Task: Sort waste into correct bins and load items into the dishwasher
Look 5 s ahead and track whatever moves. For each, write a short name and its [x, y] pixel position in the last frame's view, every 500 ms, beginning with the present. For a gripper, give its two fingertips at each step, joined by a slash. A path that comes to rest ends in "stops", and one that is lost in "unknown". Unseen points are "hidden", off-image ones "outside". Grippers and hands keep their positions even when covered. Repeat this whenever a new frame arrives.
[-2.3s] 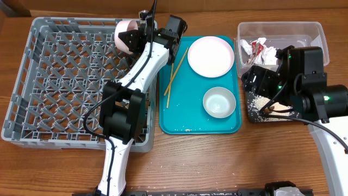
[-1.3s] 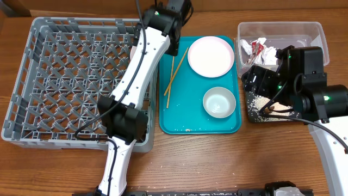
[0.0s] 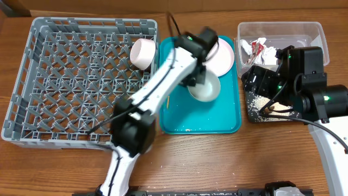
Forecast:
pale grey bowl: [204, 86] [136, 67] [122, 76] [134, 84] [138, 87] [138, 87] [138, 87] hidden [138, 87] [138, 87] hidden
pink plate: [211, 57] [211, 57] [211, 57] [211, 57] [211, 57] [212, 58] [215, 55] [207, 35] hidden [111, 40] [111, 40]
robot's left gripper: [187, 82]/[188, 82] [104, 67]/[104, 67] [119, 80]/[119, 80] [126, 86]/[140, 87] [184, 52]/[206, 51] [194, 68]/[204, 63] [194, 65]/[194, 65] [137, 1]/[137, 1] [79, 14]/[80, 14] [97, 27]/[108, 30] [112, 8]/[137, 12]

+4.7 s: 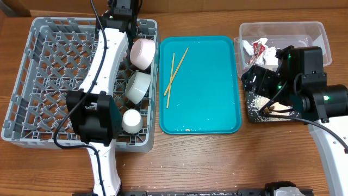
wooden chopstick: [176, 71] [176, 71] [176, 71] [179, 75] [169, 65] [140, 78] [116, 98] [121, 105] stops
robot's left gripper: [99, 30]/[118, 33] [145, 18]/[165, 23] [175, 63]/[190, 69] [178, 71]/[187, 74] [175, 60]/[175, 60] [117, 72]/[117, 72] [115, 91]/[115, 91] [121, 63]/[134, 63] [167, 76]/[179, 76] [160, 69]/[170, 69] [162, 73]/[171, 72]

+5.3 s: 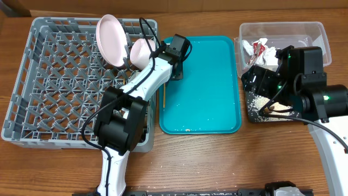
wooden chopstick: [164, 80] [166, 80] [170, 80] [175, 80] [154, 81] [105, 85] [111, 100] [120, 106] stops
robot's left gripper: [163, 72]/[172, 72] [165, 73]/[173, 73] [166, 73]/[175, 73] [179, 74]/[180, 74] [177, 54]/[177, 54] [99, 70]/[99, 70] [112, 88]/[112, 88] [106, 80]/[120, 78] [83, 59]/[117, 56] stops
robot's right gripper: [243, 78]/[270, 87] [243, 78]/[270, 87] [243, 78]/[270, 87] [243, 78]/[270, 87] [243, 78]/[270, 87] [243, 78]/[270, 87] [243, 78]/[270, 87] [243, 78]/[270, 87] [243, 78]/[270, 87] [270, 85]/[301, 89] [251, 108]/[280, 102]

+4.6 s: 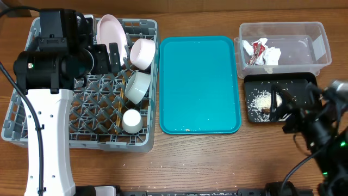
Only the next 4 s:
robot's left gripper: [85, 60]/[118, 56] [86, 60]/[119, 56] [86, 60]/[119, 56] [86, 60]/[119, 56] [77, 47]/[112, 45] [92, 100]/[124, 102] [105, 112]/[135, 117] stops
robot's right gripper: [273, 86]/[307, 85] [249, 111]/[277, 105] [247, 113]/[274, 108] stops

